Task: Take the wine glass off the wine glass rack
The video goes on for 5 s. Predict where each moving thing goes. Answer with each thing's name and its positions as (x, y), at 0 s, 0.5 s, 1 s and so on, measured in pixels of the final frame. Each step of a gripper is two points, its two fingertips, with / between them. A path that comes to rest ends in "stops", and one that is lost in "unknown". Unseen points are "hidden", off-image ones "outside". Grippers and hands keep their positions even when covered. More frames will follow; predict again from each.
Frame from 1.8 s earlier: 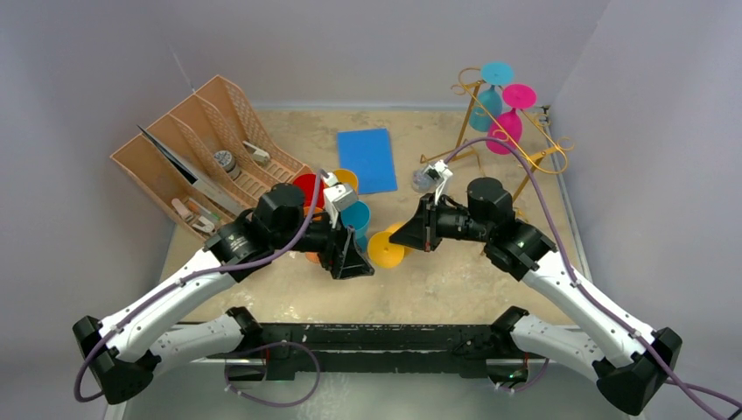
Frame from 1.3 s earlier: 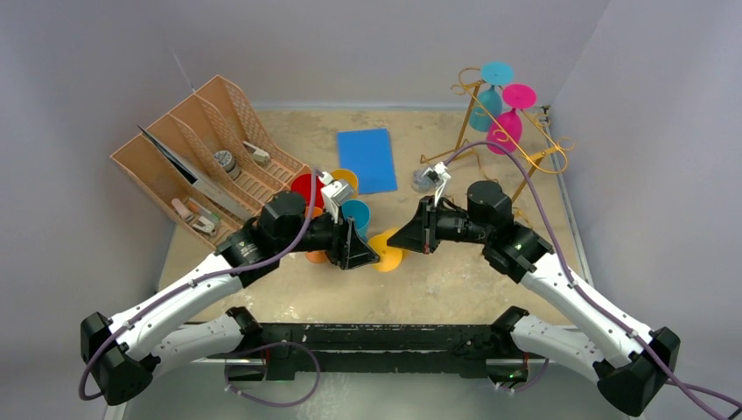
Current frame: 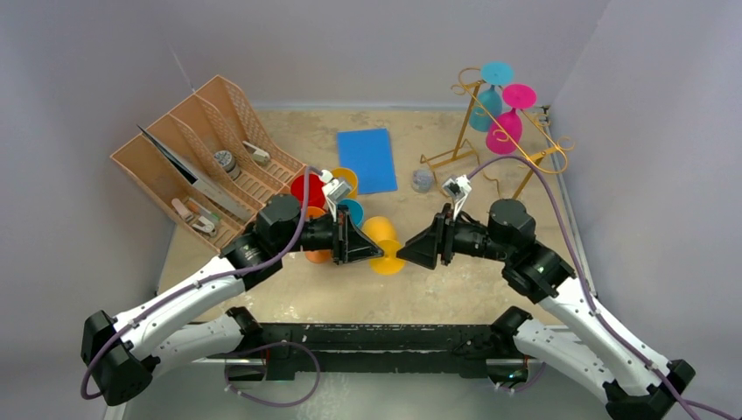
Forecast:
yellow wine glass: (384, 244) (395, 240) (398, 240) (395, 238) (395, 237) (394, 236) (397, 238) (396, 239) (394, 256) (391, 263) (390, 265)
robot's left gripper: (383, 251)/(383, 251) (393, 247)/(394, 248) (394, 246)/(395, 247) (393, 245)/(394, 245) (392, 242)/(392, 243) (392, 242)/(392, 243) (386, 240)/(392, 250) (349, 215)/(369, 239) (354, 217)/(376, 242) (363, 211)/(373, 227) (378, 235)/(378, 244)
robot's right gripper: (397, 252)/(405, 244) (396, 266)/(402, 260) (397, 259)/(397, 259) (393, 261)/(396, 257) (394, 261)/(394, 261) (393, 257)/(394, 255) (396, 259)/(396, 259) (401, 278)/(401, 278) (412, 296)/(412, 296) (413, 303)/(413, 303) (413, 305)/(413, 305)

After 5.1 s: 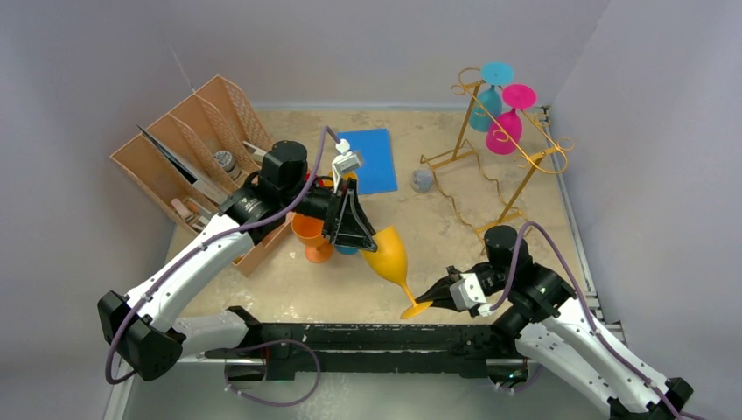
yellow wine glass: (390, 265) (388, 263) (383, 261) (378, 260) (358, 264) (334, 265) (323, 263) stops
robot's left gripper: (378, 237)/(377, 246) (381, 248)/(380, 250) (381, 253)/(381, 254) (379, 252)/(379, 253) (364, 263)/(365, 264) (335, 262)/(336, 263) (336, 263)/(338, 264) (336, 265)/(338, 266) (334, 263)/(338, 266) (323, 243)/(347, 261) (293, 205)/(326, 221)
robot's right gripper: (413, 305)/(413, 305) (410, 301)/(410, 301) (411, 302)/(408, 295) (417, 312)/(409, 290) (416, 295)/(414, 265) (424, 242)/(443, 219) (426, 238)/(448, 221) (428, 236)/(449, 220) (428, 236)/(449, 221) (424, 228)/(447, 213) (417, 186)/(447, 172)

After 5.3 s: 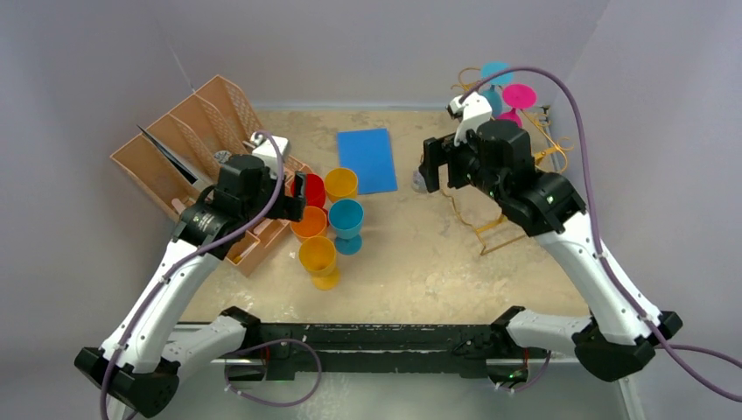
pink wine glass: (510, 119) (517, 117) (525, 115) (511, 151) (500, 194) (496, 210) stops
light blue wine glass: (490, 97) (498, 95) (507, 92) (493, 98) (489, 101) stops
robot's left gripper: (270, 192)/(306, 201) (247, 193)/(285, 195) stops
robot's right gripper: (423, 166)/(459, 153) (468, 122)/(502, 126) (470, 109)/(499, 116) (466, 109)/(494, 115) (480, 96)/(512, 99) (514, 109)/(553, 115) (476, 166)/(503, 161) (431, 249)/(452, 236) (435, 229)/(457, 210) (444, 221)/(461, 204) (459, 216)/(475, 204)

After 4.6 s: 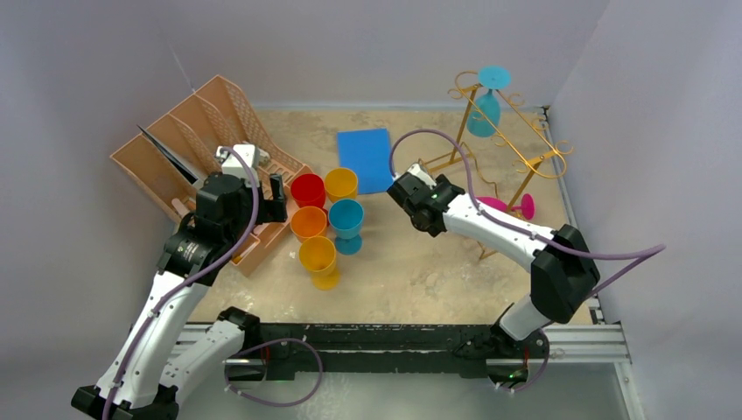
pink wine glass: (496, 210) (496, 210) (496, 210) (496, 210) (497, 209) (498, 207) (499, 204) (495, 192) (476, 176) (468, 169) (456, 170)
robot's right gripper: (449, 218)/(466, 203) (460, 216)/(476, 204) (465, 210)/(478, 202) (470, 201)/(482, 193) (477, 199)/(486, 194) (485, 194)/(487, 193) (486, 189)/(487, 188) (481, 177)/(482, 177) (462, 165)/(462, 165) (454, 159)/(454, 159) (444, 162)/(444, 162)

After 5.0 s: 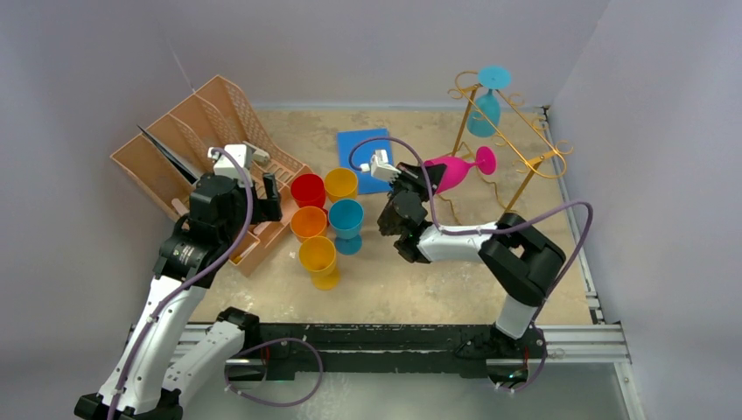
pink wine glass: (456, 171) (449, 180) (438, 179) (432, 175) (433, 171) (435, 170) (435, 173) (443, 179) (443, 185) (428, 186) (416, 186)
robot's left gripper: (240, 194)/(278, 195) (240, 194)/(278, 195) (240, 194)/(278, 194) (289, 190)/(316, 200) (353, 197)/(368, 212) (384, 187)/(400, 202) (397, 176)/(408, 184) (411, 180)/(412, 181) (409, 180)/(410, 181) (395, 183)/(396, 183) (385, 179)/(387, 179)
robot's right gripper: (443, 163)/(443, 163) (437, 174)/(437, 174) (433, 176)/(433, 176) (438, 174)/(438, 174) (436, 174)/(436, 174) (438, 174)/(438, 174) (436, 177)/(436, 177) (435, 178)/(435, 178) (414, 185)/(445, 177) (405, 178)/(452, 164) (371, 137)/(409, 111)

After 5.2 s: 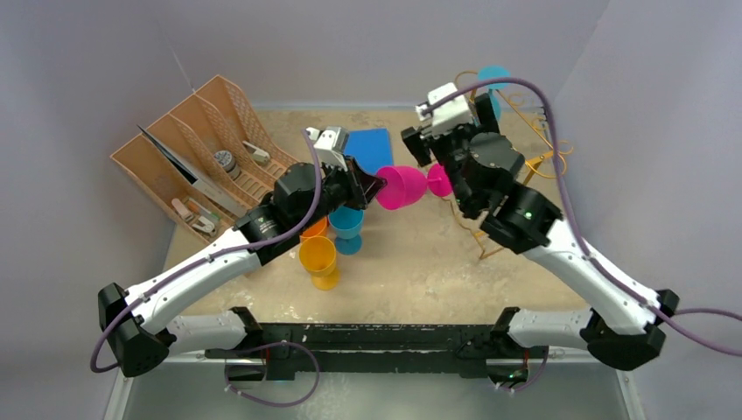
pink wine glass: (410, 186) (414, 194) (419, 215) (422, 228) (422, 229) (416, 235) (411, 242) (401, 248) (388, 250) (375, 253) (366, 255)
robot's left gripper: (384, 179)/(385, 180) (390, 186)/(392, 187) (404, 205)/(405, 206) (407, 212)/(409, 212) (408, 216)/(410, 217) (411, 215)/(415, 217) (388, 205)/(415, 218) (301, 180)/(340, 186) (249, 186)/(290, 187) (237, 196)/(277, 194) (237, 198)/(276, 196)
robot's right gripper: (420, 125)/(466, 103) (440, 189)/(476, 179) (447, 214)/(471, 210) (439, 222)/(458, 220) (434, 226)/(450, 226) (440, 230)/(441, 230) (440, 233)/(440, 233) (422, 242)/(422, 242) (394, 244)/(394, 244) (382, 244)/(386, 243) (376, 239)/(389, 233)

